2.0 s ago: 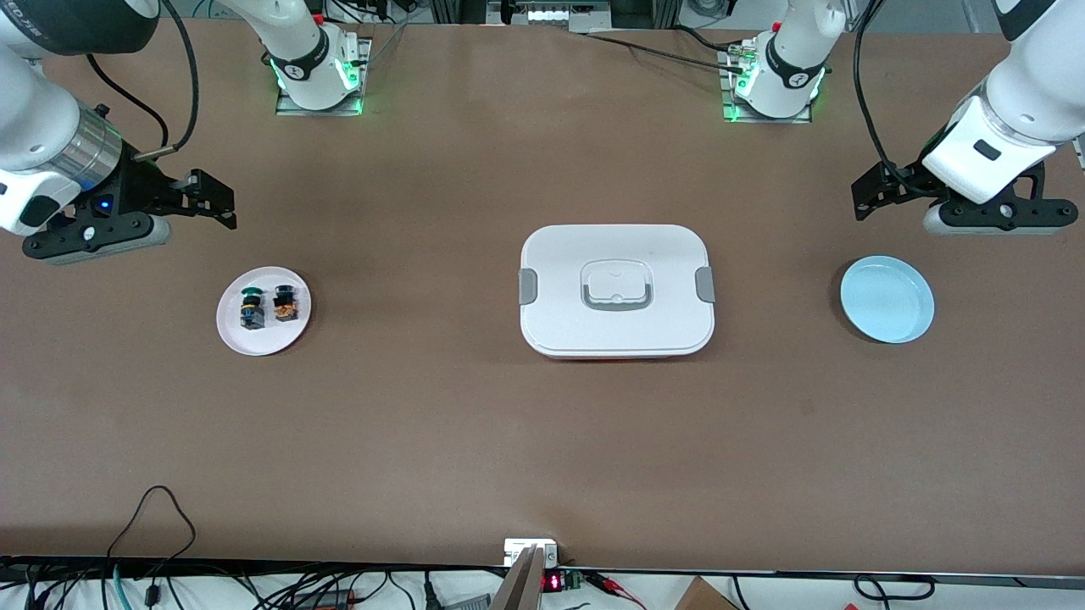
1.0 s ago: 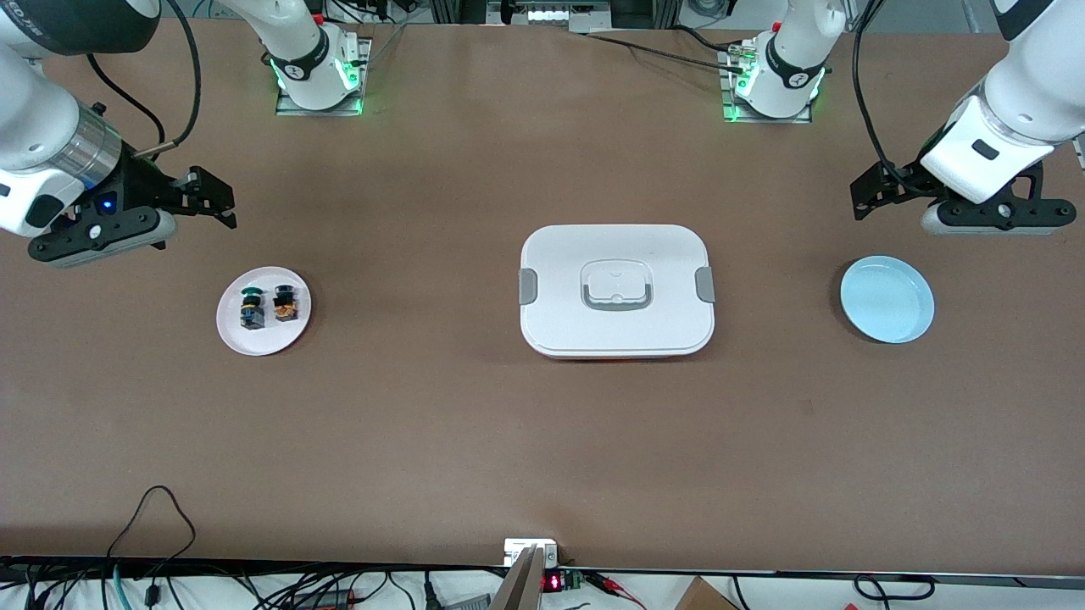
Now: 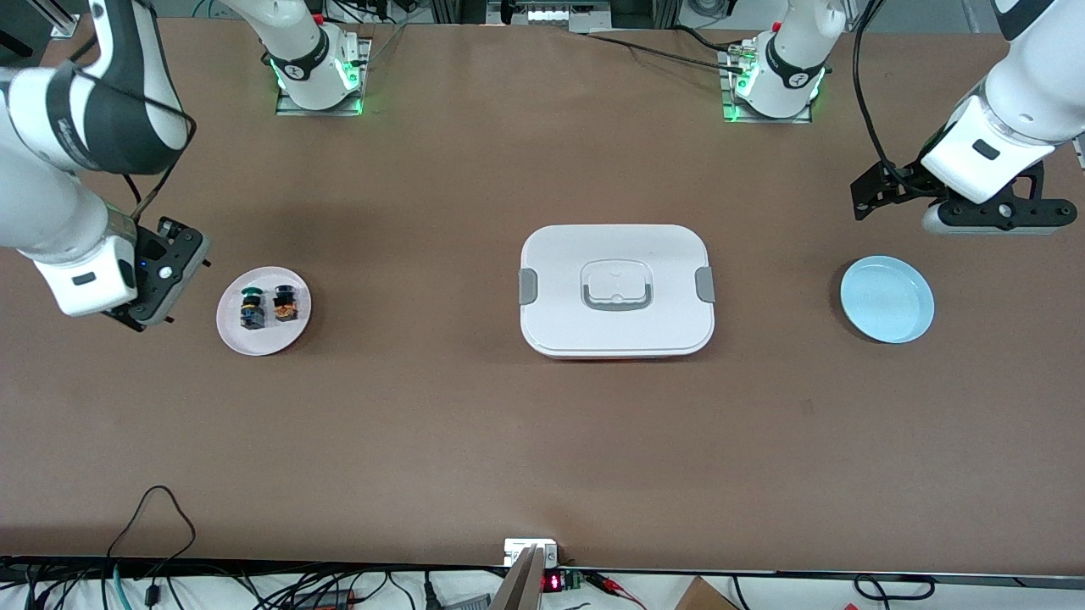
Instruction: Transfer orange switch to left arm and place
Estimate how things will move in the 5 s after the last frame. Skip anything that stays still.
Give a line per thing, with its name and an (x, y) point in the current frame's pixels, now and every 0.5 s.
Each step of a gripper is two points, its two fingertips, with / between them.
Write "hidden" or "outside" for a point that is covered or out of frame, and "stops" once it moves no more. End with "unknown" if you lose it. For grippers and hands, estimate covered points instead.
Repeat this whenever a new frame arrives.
robot's right gripper: (169, 318)/(202, 267) (239, 321)/(248, 272) (268, 320)/(273, 274) (272, 332)/(276, 289) (281, 329)/(283, 286) (285, 326)/(281, 285) stops

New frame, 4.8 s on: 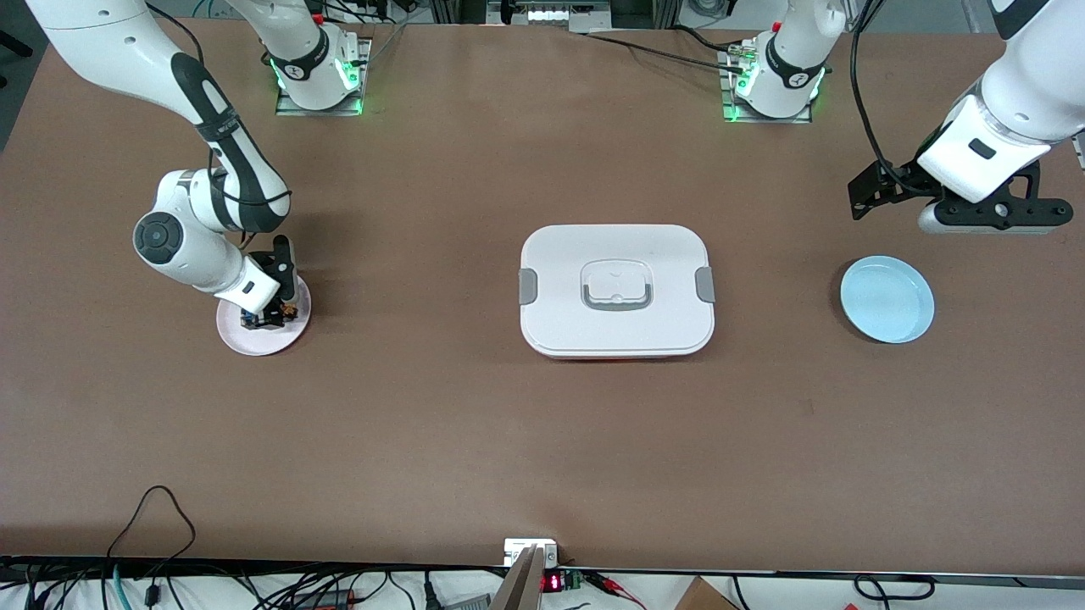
orange switch: (287, 308) (321, 300) (355, 292) (406, 274) (490, 240) (569, 207) (582, 199) (596, 191) (606, 191) stops
robot's left gripper: (856, 213)/(924, 214) (855, 214)/(924, 214) (854, 214)/(922, 214) (852, 213)/(920, 213) (805, 176)/(863, 181) (785, 163)/(808, 185) (763, 220)/(753, 237) (667, 216)/(650, 218) (639, 195)/(622, 189) (622, 185)/(603, 179) (614, 187)/(602, 183)
robot's right gripper: (286, 319)/(282, 289) (292, 320)/(289, 290) (331, 311)/(331, 278) (412, 293)/(415, 256) (517, 253)/(523, 211) (571, 225)/(579, 180) (584, 217)/(592, 171) (600, 207)/(609, 159) (609, 210)/(617, 161) stops

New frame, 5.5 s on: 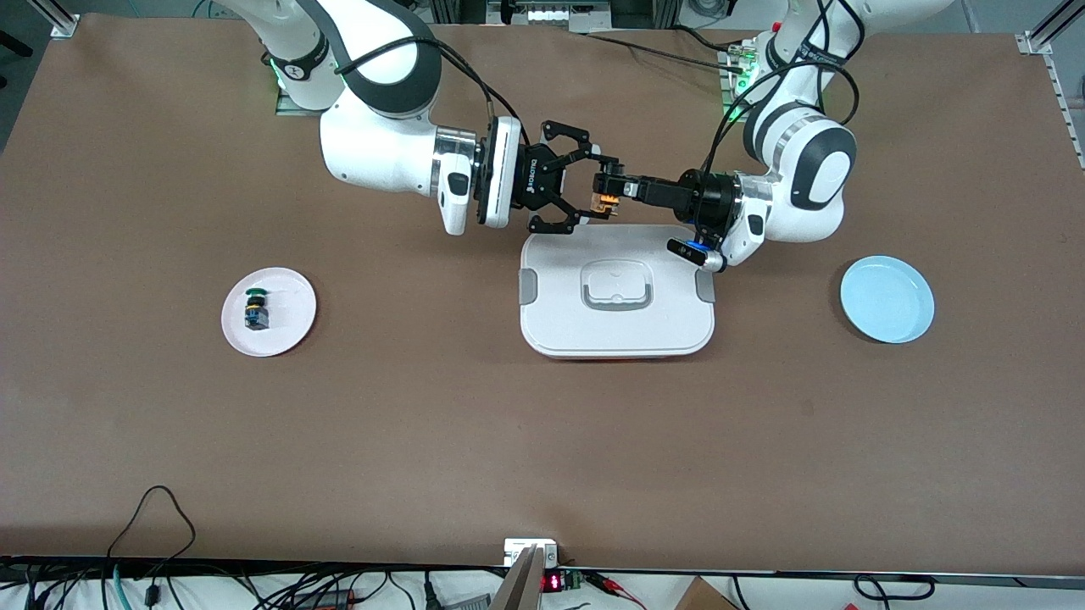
orange switch: (607, 191) (608, 191) (625, 194) (677, 218) (751, 258) (821, 278) (847, 287) (865, 296) (883, 306) stops
robot's left gripper: (606, 186)/(596, 182) (606, 186)/(596, 183) (617, 189)/(610, 188) (670, 213)/(671, 218) (741, 248)/(753, 258) (815, 265)/(832, 280) (874, 277)/(888, 296) (903, 298)/(911, 318) (889, 296)/(896, 315) (897, 285)/(911, 328) (940, 256)/(959, 304)
robot's right gripper: (609, 213)/(618, 164) (607, 215)/(617, 162) (565, 253)/(581, 186) (419, 307)/(432, 244) (287, 302)/(314, 254) (196, 268)/(249, 233) (140, 250)/(207, 231) (124, 246)/(194, 232) (114, 247)/(186, 235) (113, 248)/(184, 237) (125, 243)/(194, 236)

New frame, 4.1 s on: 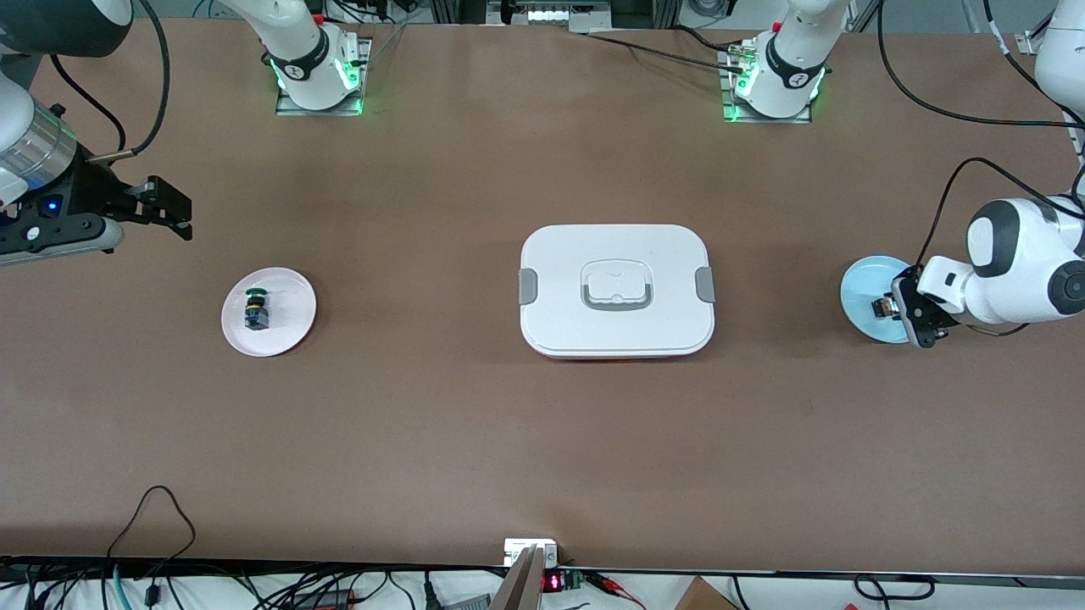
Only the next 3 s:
robot's left gripper: (888, 295)/(896, 316) (900, 285)/(914, 329) (939, 249)/(960, 297) (902, 224)/(943, 265) (855, 206)/(918, 228) (875, 218)/(942, 226) (880, 224)/(945, 226)

